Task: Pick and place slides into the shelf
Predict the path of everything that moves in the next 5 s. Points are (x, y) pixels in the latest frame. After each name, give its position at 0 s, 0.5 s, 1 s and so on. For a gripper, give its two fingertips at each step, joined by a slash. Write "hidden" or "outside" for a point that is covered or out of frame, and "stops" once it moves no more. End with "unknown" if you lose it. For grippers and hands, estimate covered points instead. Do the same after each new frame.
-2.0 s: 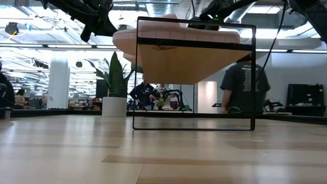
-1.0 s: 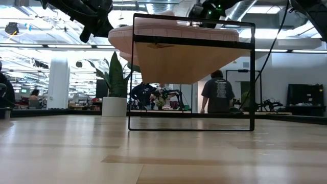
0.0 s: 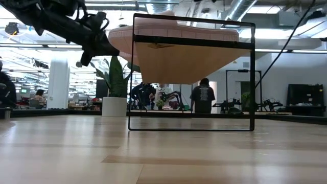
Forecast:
robot's left gripper: (122, 54)/(122, 54) (127, 62)/(127, 62) (132, 52)/(132, 52) (131, 50)/(131, 50) (129, 53)/(129, 52) (127, 57)/(130, 50) (124, 61)/(128, 53) (125, 62)/(129, 55) (123, 65)/(128, 59) (124, 65)/(128, 58) (118, 46)/(121, 40)
robot's right gripper: outside outside outside outside outside outside outside outside outside (228, 25)/(228, 25) (225, 46)/(225, 46)

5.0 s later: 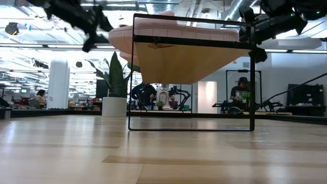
robot's left gripper: (118, 46)/(121, 40) (79, 9)/(81, 2) (78, 14)/(78, 11) (78, 14)/(79, 11) (78, 16)/(79, 13) stops
robot's right gripper: (225, 46)/(225, 46) (229, 47)/(229, 47) (219, 57)/(219, 57) (213, 56)/(216, 63) (210, 59)/(214, 68) (210, 59)/(213, 68) (210, 59)/(213, 68) (209, 59)/(213, 68) (210, 62)/(214, 70) (209, 59)/(212, 68) (209, 59)/(213, 68)

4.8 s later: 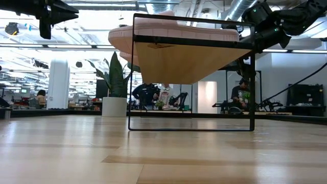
robot's right gripper: (209, 59)/(212, 68) (208, 59)/(212, 69) (206, 62)/(210, 71) (200, 62)/(203, 69) (202, 67)/(204, 70) (202, 65)/(204, 68) (206, 62)/(208, 66) (206, 60)/(208, 64) (206, 59)/(208, 64) (206, 56)/(209, 65) (207, 58)/(212, 71)

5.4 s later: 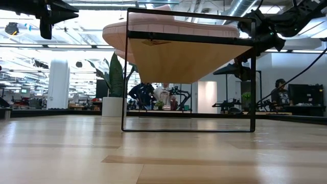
pink slide sandal: (169, 30) (169, 30) (169, 30) (169, 30) (169, 30) (169, 30) (170, 30) (176, 29) stops
robot's left gripper: (79, 16)/(79, 13) (79, 16)/(79, 13) (95, 34)/(95, 34) (107, 56)/(107, 56) (124, 61)/(124, 61) (132, 64)/(132, 64) (134, 65)/(134, 65) (133, 66)/(133, 66) (124, 58)/(124, 58) (125, 59)/(125, 59) (138, 61)/(138, 61)
robot's right gripper: (209, 60)/(213, 72) (211, 59)/(216, 69) (210, 45)/(212, 49) (210, 49)/(211, 49) (211, 48)/(211, 48) (220, 38)/(220, 38) (226, 37)/(226, 37) (226, 37)/(226, 37) (224, 42)/(224, 42) (221, 47)/(221, 47) (220, 47)/(220, 47)

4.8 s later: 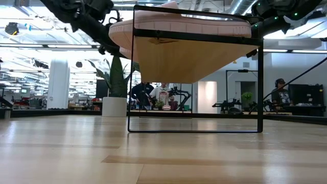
robot's left gripper: (131, 59)/(131, 59) (139, 60)/(139, 60) (137, 61)/(137, 61) (138, 61)/(138, 61) (140, 63)/(140, 63) (144, 64)/(144, 64) (144, 63)/(144, 63) (135, 35)/(135, 35) outside stops
robot's right gripper: (221, 47)/(221, 47) (221, 47)/(221, 47) (221, 47)/(221, 47) (221, 47)/(221, 47) (221, 47)/(221, 47) (221, 47)/(221, 47) (221, 47)/(221, 47) (221, 49)/(221, 49) (207, 61)/(207, 61) (201, 65)/(201, 65) (201, 67)/(201, 67)

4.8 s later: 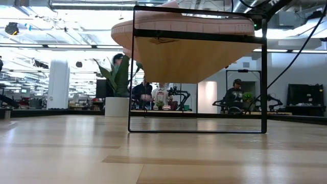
robot's left gripper: outside outside outside outside (116, 8)/(116, 8) (104, 2)/(104, 2) (91, 0)/(91, 0) (80, 0)/(80, 0) (77, 5)/(77, 5) (75, 20)/(75, 20) (71, 29)/(71, 29)
robot's right gripper: (202, 67)/(202, 67) (200, 68)/(200, 68) (200, 68)/(200, 68) (205, 56)/(205, 56) (210, 30)/(210, 30) (221, 10)/(221, 10) (225, 17)/(225, 17) (235, 23)/(235, 23) (256, 23)/(255, 23) (261, 44)/(261, 44) (265, 62)/(265, 62)

